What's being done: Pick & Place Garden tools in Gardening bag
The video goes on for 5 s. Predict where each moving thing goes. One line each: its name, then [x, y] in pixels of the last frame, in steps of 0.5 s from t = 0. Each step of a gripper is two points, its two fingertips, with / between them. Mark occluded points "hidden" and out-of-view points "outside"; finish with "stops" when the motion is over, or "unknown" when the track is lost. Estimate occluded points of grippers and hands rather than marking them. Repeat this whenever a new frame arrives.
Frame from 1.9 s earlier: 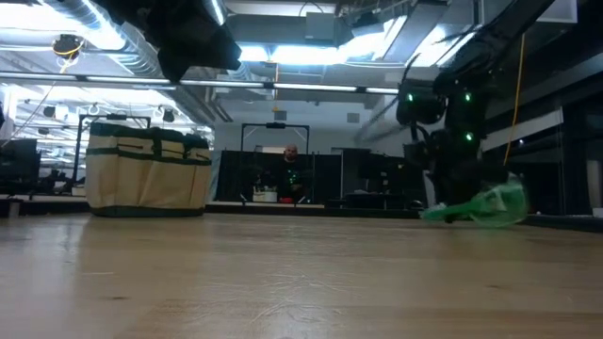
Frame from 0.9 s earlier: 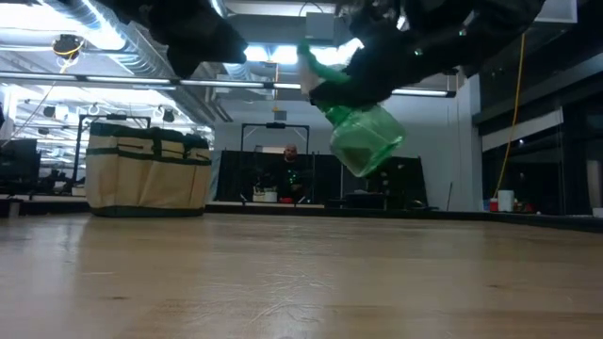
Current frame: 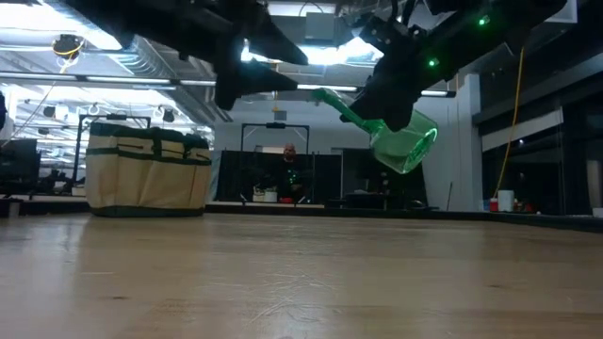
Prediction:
green spray bottle: [391, 132] [391, 130] [388, 127] [376, 115] [374, 114] [360, 117] [310, 108] [256, 76] [237, 60] [229, 61] [233, 33]
robot's left gripper: [297, 83]/[307, 62] [306, 99]/[317, 75] [312, 90]/[321, 63] [313, 84]/[321, 60] [312, 82]/[314, 77] [301, 88]/[303, 84] [262, 77]/[264, 74] [211, 44]/[213, 42] [184, 26]/[185, 23] [178, 34]/[180, 31] outside
robot's right gripper: [344, 117]/[349, 110] [343, 112]/[347, 105] [339, 108]/[343, 101] [328, 92]/[331, 85] [323, 90]/[327, 81] [326, 96]/[331, 95] [315, 55]/[314, 68] [325, 39]/[317, 58] [330, 40]/[319, 60] [331, 45]/[321, 64] [335, 54]/[324, 72]

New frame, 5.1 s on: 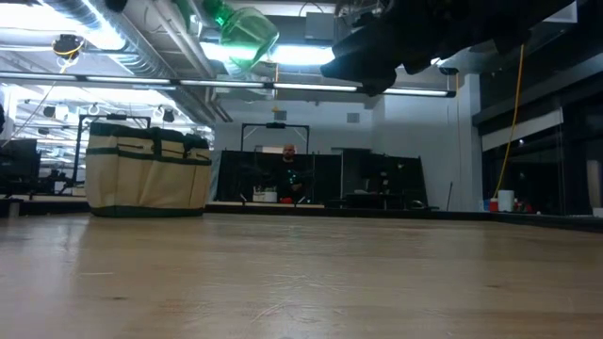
green spray bottle: [234, 25] [203, 54] [163, 79] [157, 91] [139, 120] [144, 142] [177, 150] [210, 158] [242, 159] [267, 159] [267, 159]
beige and green gardening bag: [148, 170] [148, 170] [148, 170] [148, 170] [148, 170] [157, 171] [200, 172] [244, 174] [278, 174] [303, 174] [303, 174]
robot's left gripper: outside [171, 6]/[173, 5] [139, 26]/[141, 25] [137, 40]/[139, 39] [121, 71]/[123, 72] [126, 98]/[128, 99] [149, 117]/[151, 116] [183, 121]/[185, 119] [229, 130]/[231, 127] [231, 102]/[235, 94] [220, 44]/[221, 35]
robot's right gripper: [335, 54]/[324, 72] [337, 60]/[326, 77] [346, 77]/[334, 92] [346, 78]/[334, 93] [348, 82]/[336, 96] [350, 84]/[337, 98] [350, 84]/[337, 98] [352, 82]/[338, 97] [357, 83]/[341, 98] [399, 46]/[378, 62] [462, 47]/[436, 62]

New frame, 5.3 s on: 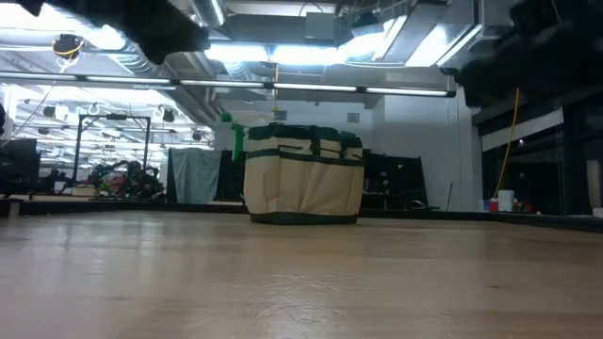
robot's left gripper: [211, 45]/[209, 35] [189, 59]/[183, 49] [161, 56]/[149, 45] [151, 42]/[137, 30] stops
robot's right gripper: [482, 63]/[455, 75] [470, 90]/[449, 98] [458, 98]/[442, 104] stops

